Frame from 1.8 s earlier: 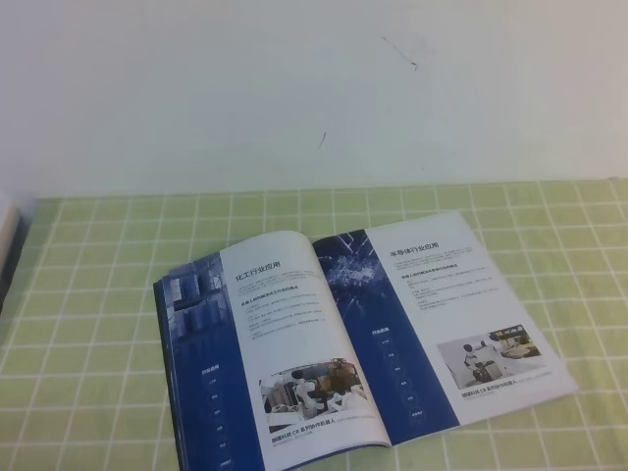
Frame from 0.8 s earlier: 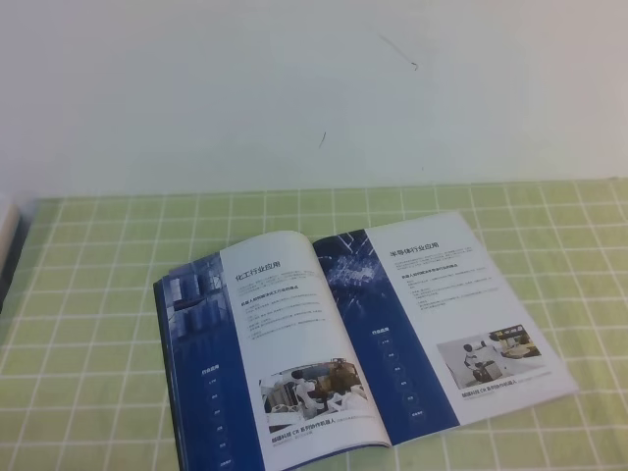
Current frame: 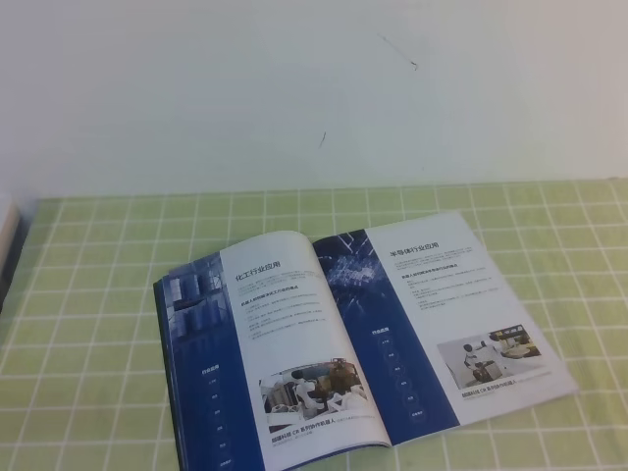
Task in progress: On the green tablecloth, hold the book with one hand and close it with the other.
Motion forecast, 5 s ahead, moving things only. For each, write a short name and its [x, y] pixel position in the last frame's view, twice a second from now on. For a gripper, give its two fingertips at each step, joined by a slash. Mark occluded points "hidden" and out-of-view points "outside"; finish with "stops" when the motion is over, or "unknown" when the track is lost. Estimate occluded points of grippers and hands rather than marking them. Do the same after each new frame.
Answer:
left gripper: outside outside [30, 356]/[34, 376] [133, 348]/[133, 368] [158, 322]/[159, 337] [182, 339]/[182, 355] [228, 342]/[225, 355] [243, 360]/[237, 374] [231, 366]/[225, 380] [231, 368]/[225, 382] [263, 358]/[257, 371]
right gripper: outside outside outside [579, 299]/[586, 317] [528, 361]/[527, 382] [523, 358]/[522, 378] stops

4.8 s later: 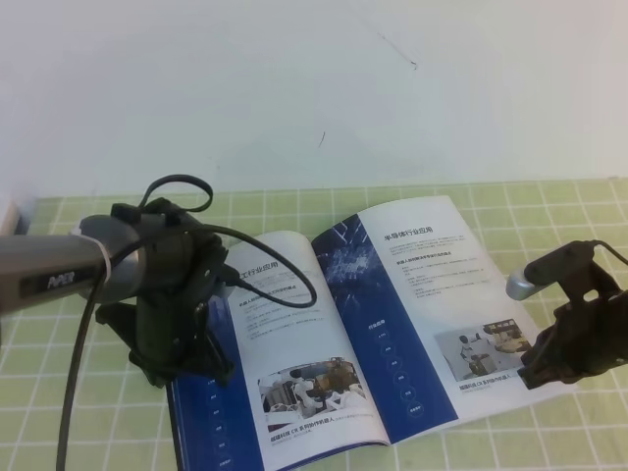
dark blue book: [355, 338] [357, 334] [359, 330] [358, 336] [356, 340] [366, 337] [377, 332] [438, 306] [450, 306] [448, 313] [448, 315]
left gripper: [232, 369]/[225, 383] [311, 342]/[305, 355] [389, 315]/[384, 327] [356, 307]/[351, 319] [235, 301]/[230, 315] [225, 317]/[220, 331] [246, 338]/[240, 352] [372, 294]/[368, 308] [340, 272]/[331, 288] [122, 267]/[112, 293] outside
right gripper: [522, 358]/[521, 378] [519, 357]/[518, 375] [517, 355]/[515, 372] [544, 281]/[544, 314] [529, 341]/[529, 364] [523, 363]/[524, 381] [521, 365]/[523, 382] [520, 364]/[522, 382] [571, 253]/[579, 294] outside outside

